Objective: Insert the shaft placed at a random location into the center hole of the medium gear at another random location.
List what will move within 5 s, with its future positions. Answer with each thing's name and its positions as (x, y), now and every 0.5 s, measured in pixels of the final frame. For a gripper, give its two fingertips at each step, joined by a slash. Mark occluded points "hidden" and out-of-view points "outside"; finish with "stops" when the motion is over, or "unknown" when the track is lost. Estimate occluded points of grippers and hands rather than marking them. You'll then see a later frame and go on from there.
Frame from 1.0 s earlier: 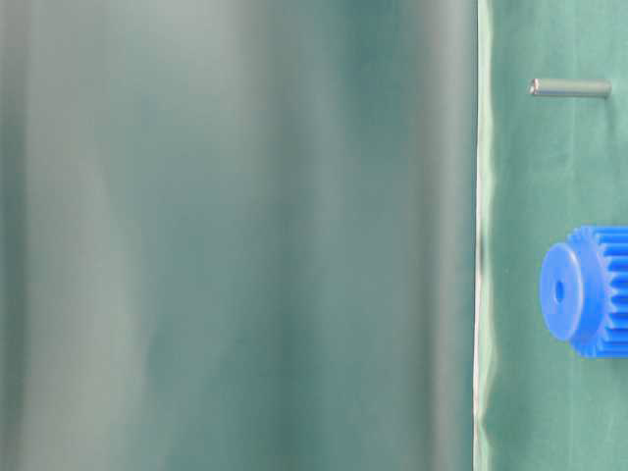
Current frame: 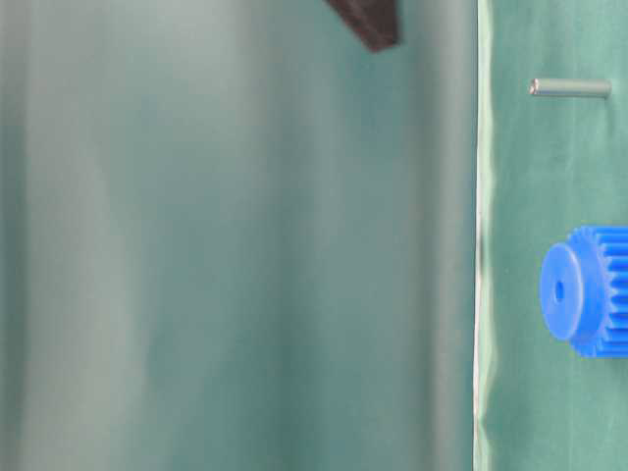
silver metal shaft: (571, 87) (571, 87) (571, 87) (571, 87) (515, 92) (460, 81) (459, 120) (460, 254) (459, 296) (490, 295) (530, 292)
black robot gripper: (391, 42)/(379, 47) (500, 85)/(474, 83) (528, 95)/(507, 91) (534, 95)/(523, 92) (477, 97)/(471, 93) (426, 88)/(420, 85) (425, 128)/(420, 124) (424, 260)/(419, 256) (421, 306)/(417, 298) (451, 306)/(446, 298) (492, 304)/(486, 296)

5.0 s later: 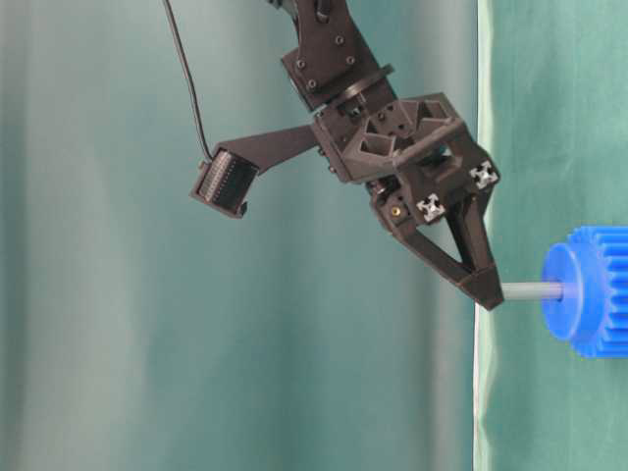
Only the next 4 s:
silver metal shaft: (532, 291) (568, 291) (583, 291) stops
black robot gripper: (494, 304)/(488, 296) (532, 303)/(525, 295) (552, 302)/(544, 294) (556, 304)/(540, 294) (523, 314)/(494, 294) (474, 286)/(444, 267) (424, 233)/(401, 221) (395, 157)/(377, 156) (389, 118)/(371, 122)

